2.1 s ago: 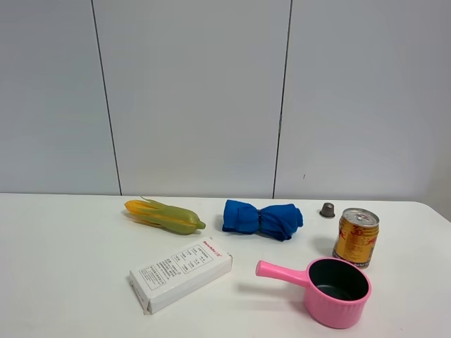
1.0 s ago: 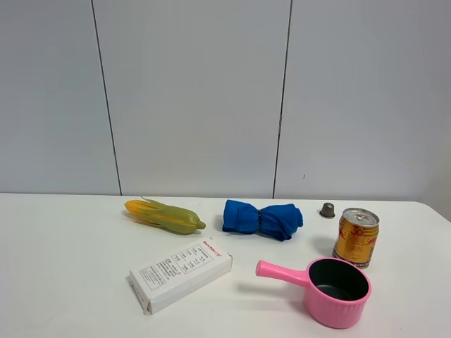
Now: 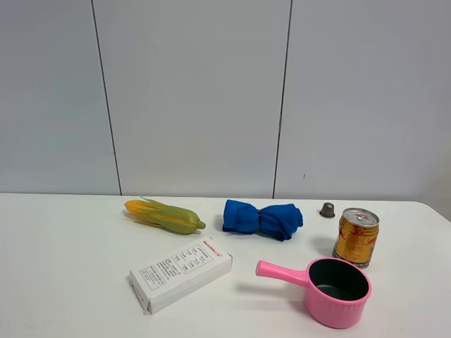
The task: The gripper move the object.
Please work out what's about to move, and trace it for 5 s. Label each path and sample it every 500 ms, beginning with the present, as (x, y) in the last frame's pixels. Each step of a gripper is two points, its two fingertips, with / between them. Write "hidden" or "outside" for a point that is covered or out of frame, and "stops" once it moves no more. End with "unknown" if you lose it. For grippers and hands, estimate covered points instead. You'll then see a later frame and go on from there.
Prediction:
black robot gripper: outside outside (205, 119)/(208, 113) (238, 162)/(240, 157) (249, 189)/(250, 184) (259, 213)/(257, 203) (269, 238)/(263, 221) (277, 232)/(269, 216) (280, 239)/(273, 223) (279, 241)/(273, 226) (277, 238)/(273, 227)

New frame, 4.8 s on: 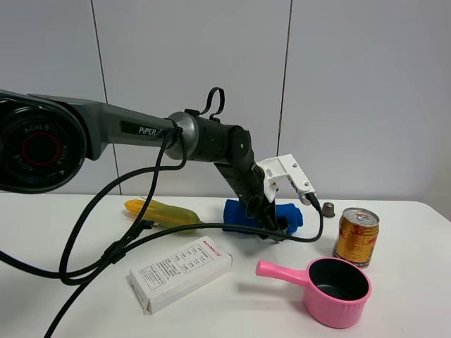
rolled blue cloth: (262, 220) (262, 216) (259, 152) (180, 154) (123, 171) (111, 220) (104, 248) (103, 254) stops
black robot gripper: (279, 241)/(273, 226) (275, 232)/(272, 225) (279, 148)/(272, 143) (202, 149)/(194, 146) (147, 163)/(138, 163) (136, 207)/(126, 209) (130, 234)/(120, 237) (138, 235)/(105, 229) (125, 173)/(71, 161) outside outside

